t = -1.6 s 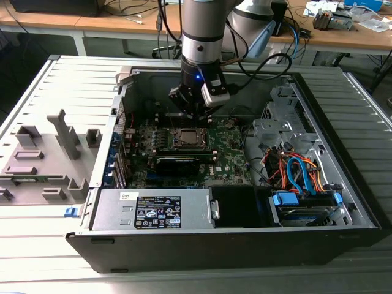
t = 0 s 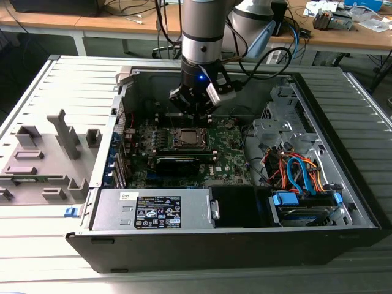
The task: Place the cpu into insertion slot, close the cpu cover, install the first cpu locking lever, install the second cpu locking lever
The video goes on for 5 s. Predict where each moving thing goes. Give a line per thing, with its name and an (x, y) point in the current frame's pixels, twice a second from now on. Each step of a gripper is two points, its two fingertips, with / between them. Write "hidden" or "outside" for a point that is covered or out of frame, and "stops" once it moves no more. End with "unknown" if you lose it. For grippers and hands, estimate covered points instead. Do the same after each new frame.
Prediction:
gripper: (196, 126)/(196, 126) (196, 126)/(195, 126) (188, 126)/(188, 126) (180, 126)/(179, 126) (171, 125)/(171, 125) (163, 124)/(162, 124) (161, 122)/(161, 122) (161, 119)/(161, 119) (161, 118)/(161, 118) (163, 118)/(162, 118) (167, 118)/(166, 118)

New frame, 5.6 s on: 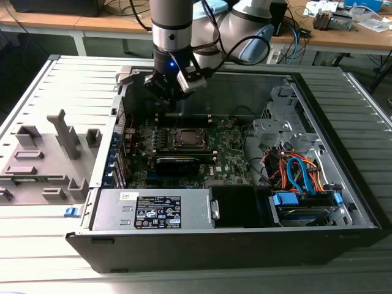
metal CPU locking lever: (178, 119) (186, 123) (186, 123) (186, 123) (186, 123) (186, 123) (186, 123) (186, 124) stops
gripper: (173, 112)/(173, 112) (174, 116)/(173, 116) (174, 118)/(174, 118) (175, 120)/(175, 120) (176, 122)/(175, 122) (177, 123)/(177, 123) (179, 124)/(179, 124) (180, 125)/(179, 125) (183, 125)/(183, 126) (186, 126)/(185, 126) (188, 127)/(188, 127)

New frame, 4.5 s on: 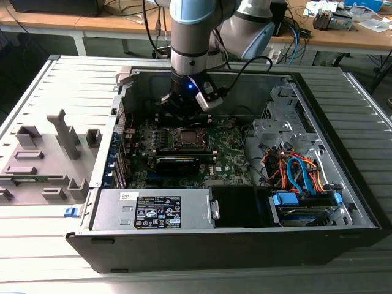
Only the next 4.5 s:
gripper: (186, 126)/(185, 126) (188, 127)/(188, 127) (189, 127)/(189, 127) (191, 128)/(191, 128) (193, 128)/(193, 128) (195, 128)/(194, 128) (197, 128)/(196, 128) (197, 124)/(197, 124) (197, 126)/(197, 126) (198, 130)/(197, 130)

